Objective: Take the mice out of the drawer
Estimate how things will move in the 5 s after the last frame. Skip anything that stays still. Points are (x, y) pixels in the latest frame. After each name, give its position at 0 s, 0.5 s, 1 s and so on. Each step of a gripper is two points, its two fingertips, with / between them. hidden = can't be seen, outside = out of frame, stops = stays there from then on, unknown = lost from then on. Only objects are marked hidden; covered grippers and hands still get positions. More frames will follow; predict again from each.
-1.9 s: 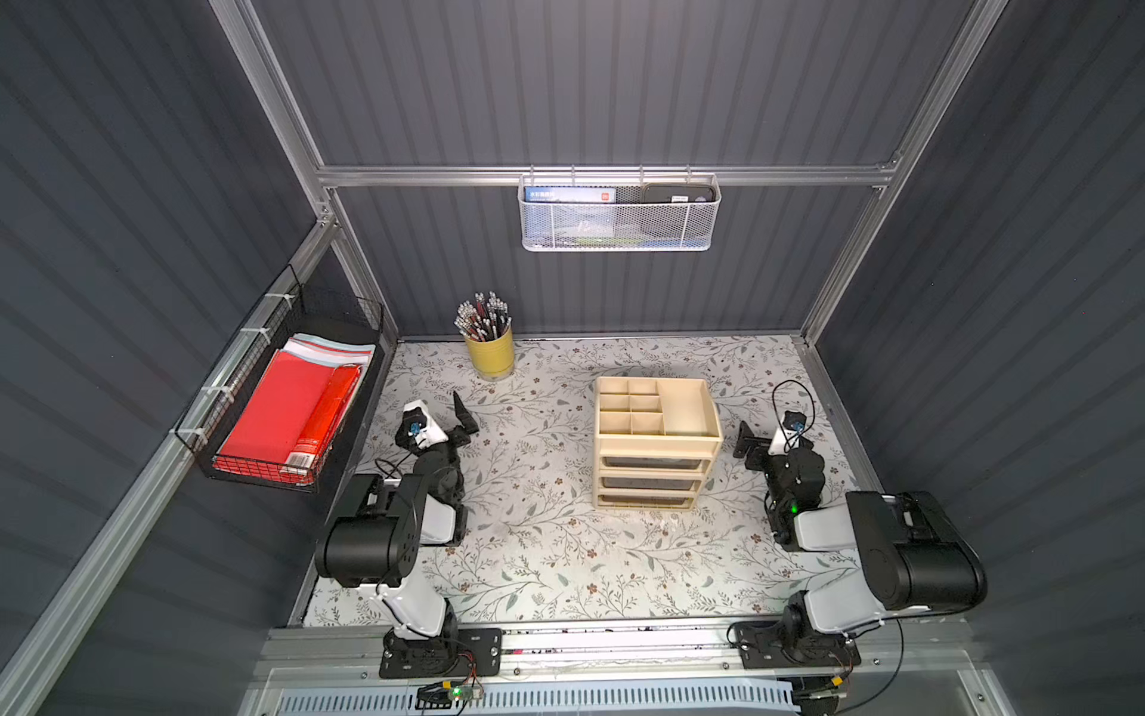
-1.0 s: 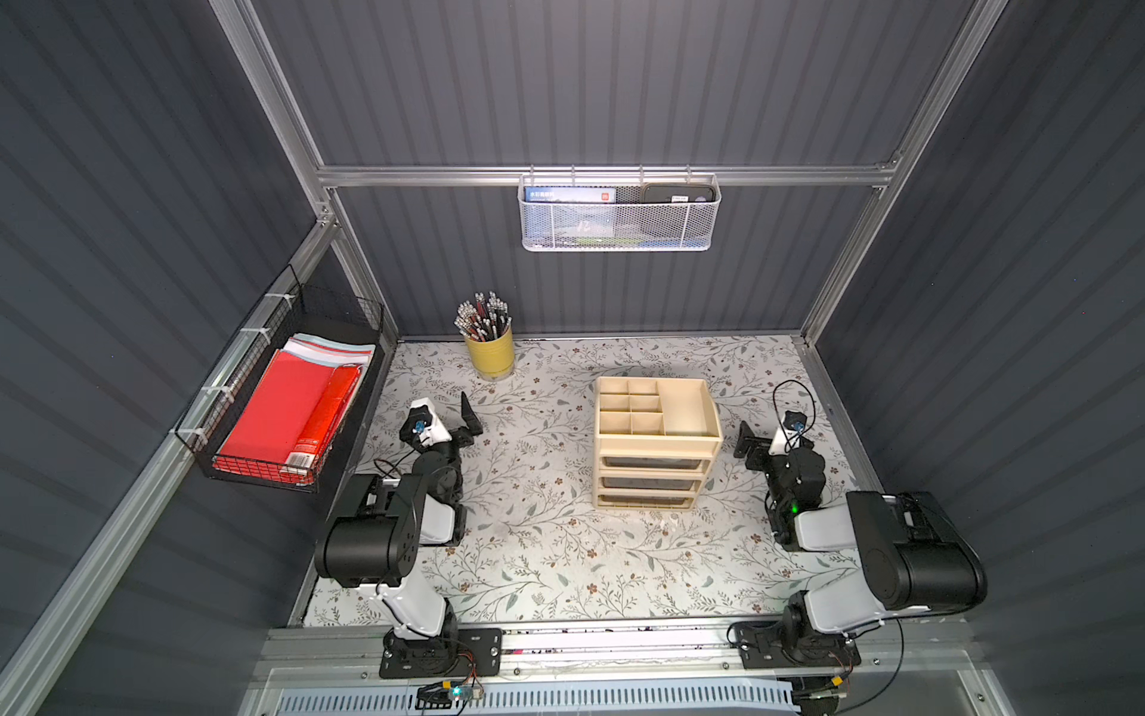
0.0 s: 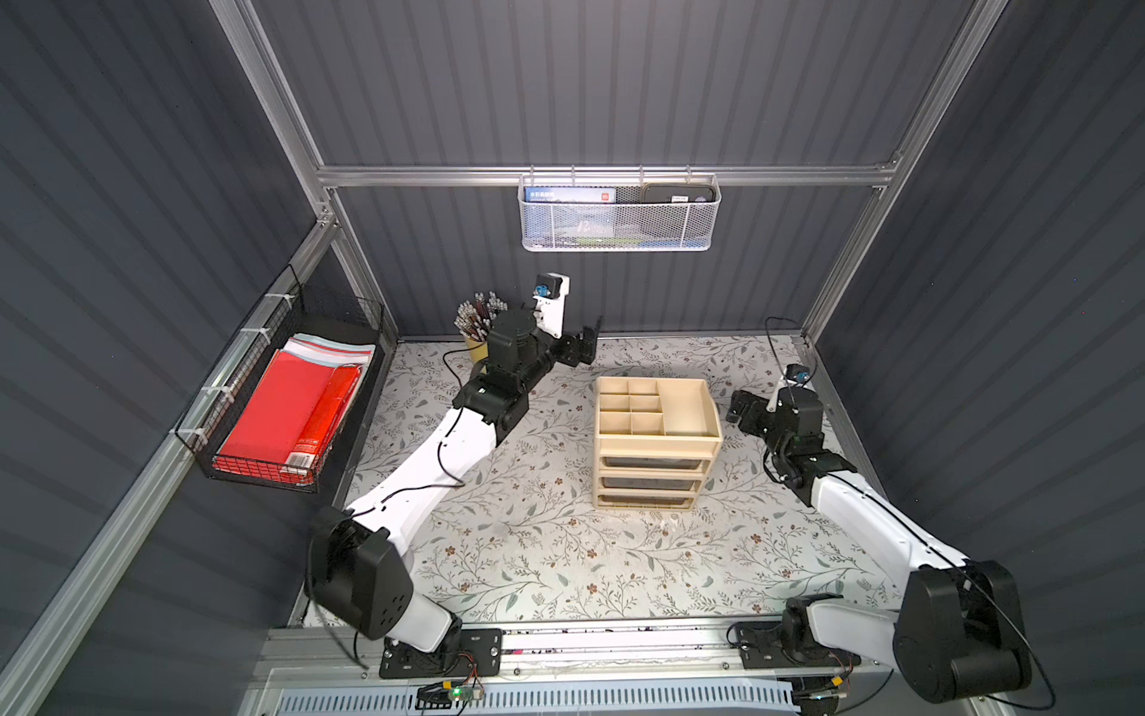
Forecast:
beige desk organizer: (655, 440) (655, 440) (655, 440) (652, 440) (651, 440) (651, 440) (653, 438) (655, 437) (661, 438) (668, 429) (672, 421)
left gripper: (599, 320)/(587, 333) (603, 342)/(580, 353) (598, 340)/(581, 348) (595, 300)/(587, 316) (639, 342)/(626, 354) (619, 385)/(608, 397) (610, 405)/(604, 420) (593, 385)/(584, 399) (573, 375)/(558, 386) (589, 398)/(578, 409) (610, 422)/(604, 431)
right gripper: (733, 392)/(746, 396) (733, 410)/(746, 413) (713, 400)/(728, 407) (649, 455)/(666, 459) (669, 465)/(683, 473) (703, 439)/(707, 421) (706, 379)/(709, 356) (705, 351)/(705, 327) (691, 373)/(691, 345) stops

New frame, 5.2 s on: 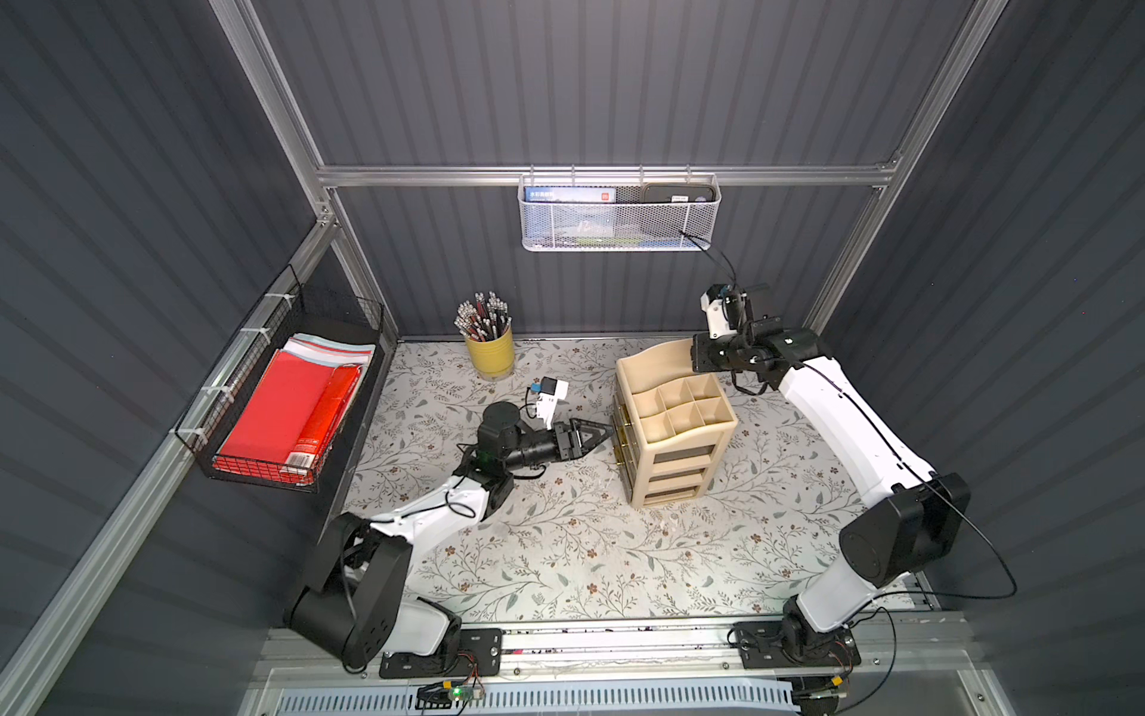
translucent grey drawer: (671, 415) (671, 415) (671, 415) (671, 415) (672, 415) (673, 415) (673, 415) (673, 415) (675, 415) (669, 415) (641, 415)
left gripper: (614, 426)/(608, 433) (615, 408)/(612, 421) (619, 406)/(615, 419) (622, 400)/(618, 415) (623, 401)/(619, 412) (618, 407)/(615, 414) (609, 417)/(606, 424) (621, 410)/(619, 420) (628, 412)/(624, 419) (615, 405)/(612, 413) (553, 372)/(549, 381)

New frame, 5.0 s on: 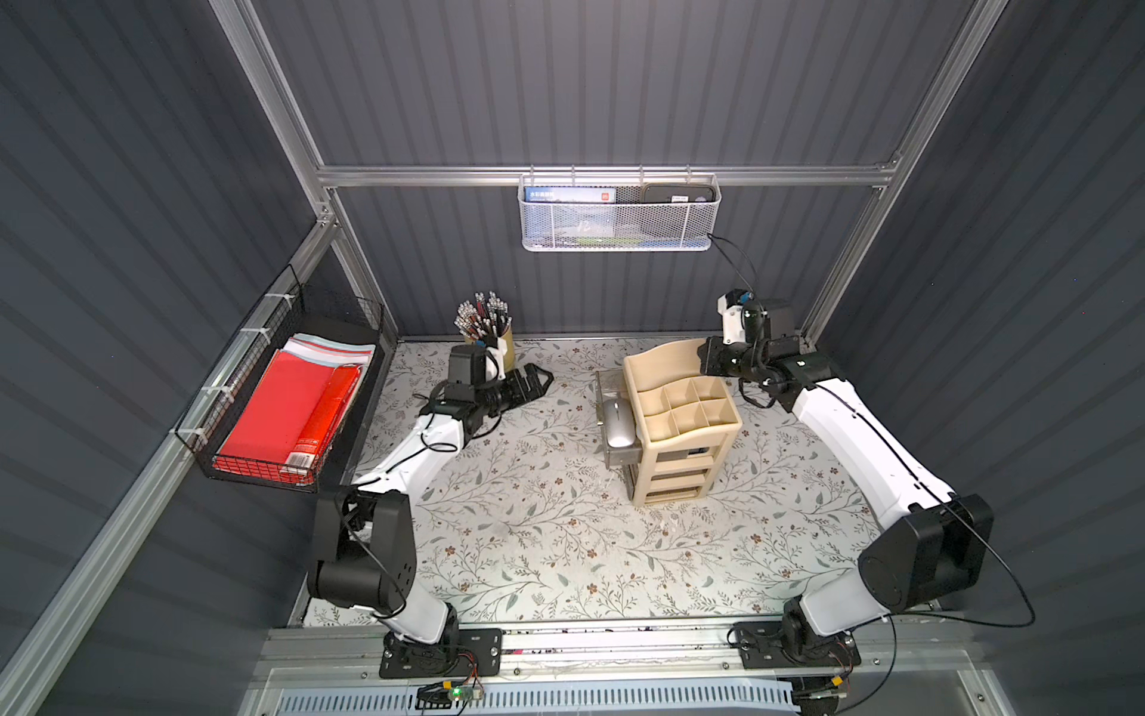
translucent grey drawer: (641, 415) (641, 415) (641, 415) (641, 415) (641, 415) (641, 417) (641, 419) (633, 421) (617, 422) (611, 412) (611, 407)
silver mouse: (619, 424) (619, 424) (619, 424) (619, 424) (620, 425) (620, 428) (619, 431) (612, 435) (596, 435) (590, 422) (590, 420)
light blue mouse: hidden hidden hidden hidden hidden hidden hidden (641, 426) (624, 426) (620, 417) (620, 414)
left gripper: (553, 372)/(549, 381) (596, 365)/(592, 375) (603, 363)/(598, 374) (620, 346)/(616, 360) (610, 356)/(608, 368) (603, 381)/(599, 390) (607, 405)/(599, 410) (598, 406)/(590, 412) (578, 410)/(571, 415) (577, 391)/(568, 396) (577, 388)/(568, 393)

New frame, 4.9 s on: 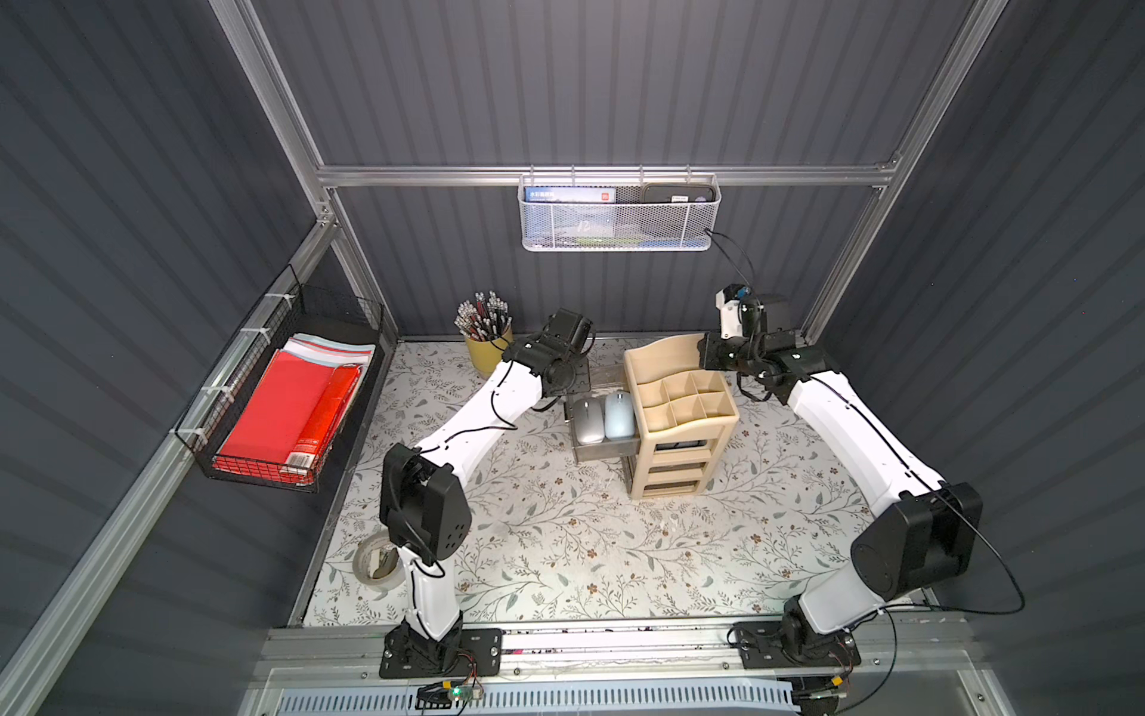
beige desk organizer: (678, 415) (681, 414) (690, 403) (689, 396) (689, 396) (689, 396) (689, 396) (689, 396) (691, 394) stops
translucent grey drawer: (610, 408) (613, 405) (624, 395) (626, 400) (626, 401) (626, 401) (626, 401) (626, 401) (629, 400) stops
silver mouse: (589, 421) (592, 417) (604, 405) (610, 413) (610, 413) (610, 413) (610, 413) (610, 413) (614, 412) (618, 411) (623, 410)
light blue mouse: (619, 415) (622, 412) (633, 402) (637, 403) (637, 403) (637, 403) (637, 403) (637, 403) (639, 402) stops
left gripper: (576, 388)/(567, 394) (578, 385)/(569, 390) (581, 363)/(572, 372) (575, 321)/(576, 349) (533, 350)/(538, 372) (527, 358)/(532, 378) (535, 381)/(541, 403) (573, 394)/(578, 417) (589, 396)/(594, 418) stops
right gripper: (701, 365)/(699, 338) (703, 365)/(703, 338) (711, 355)/(711, 328) (695, 344)/(690, 319) (662, 327)/(655, 297) (623, 390)/(614, 364) (612, 412)/(604, 387) stops

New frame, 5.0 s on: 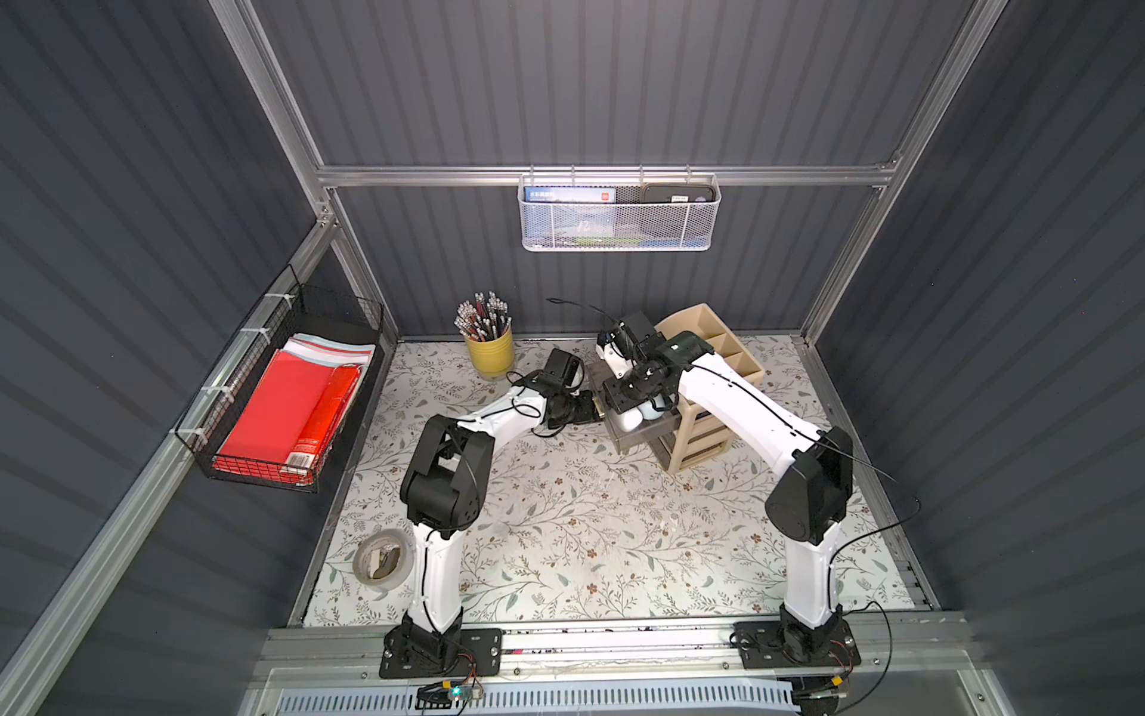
silver mouse: (623, 410) (625, 408) (628, 407) (628, 412) (632, 415) (636, 412) (638, 409) (640, 399) (629, 428) (623, 482) (623, 554)
right gripper: (615, 412)/(605, 388) (619, 404)/(608, 381) (629, 401)/(618, 378) (624, 417)/(610, 393) (624, 424)/(610, 397) (627, 421)/(613, 396) (629, 417)/(615, 392) (631, 406)/(619, 381) (630, 447)/(612, 421) (622, 500)/(605, 472) (606, 559)/(599, 529)

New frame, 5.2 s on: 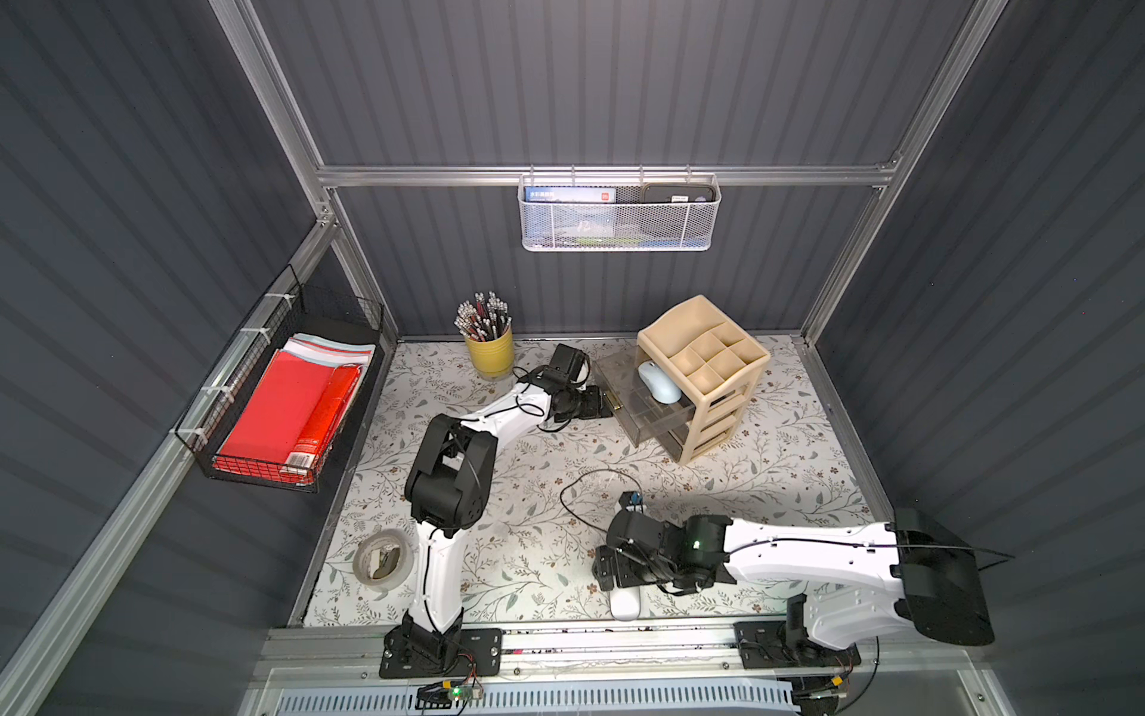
light blue mouse: (658, 383) (658, 383) (658, 383) (658, 383) (658, 383) (659, 383) (660, 383) (661, 384) (664, 387) (671, 395) (676, 403)
left gripper: (608, 394)/(614, 415) (593, 391)/(598, 414) (577, 389)/(583, 412) (569, 334)/(573, 363) (617, 335)/(615, 364) (636, 343)/(633, 371) (647, 347)/(644, 374) (652, 348)/(650, 374) (652, 349)/(650, 376) (662, 364)/(656, 392) (669, 379)/(660, 408)
right gripper: (599, 587)/(596, 555) (631, 489)/(627, 456) (663, 390)/(659, 356) (734, 344)/(741, 311) stops

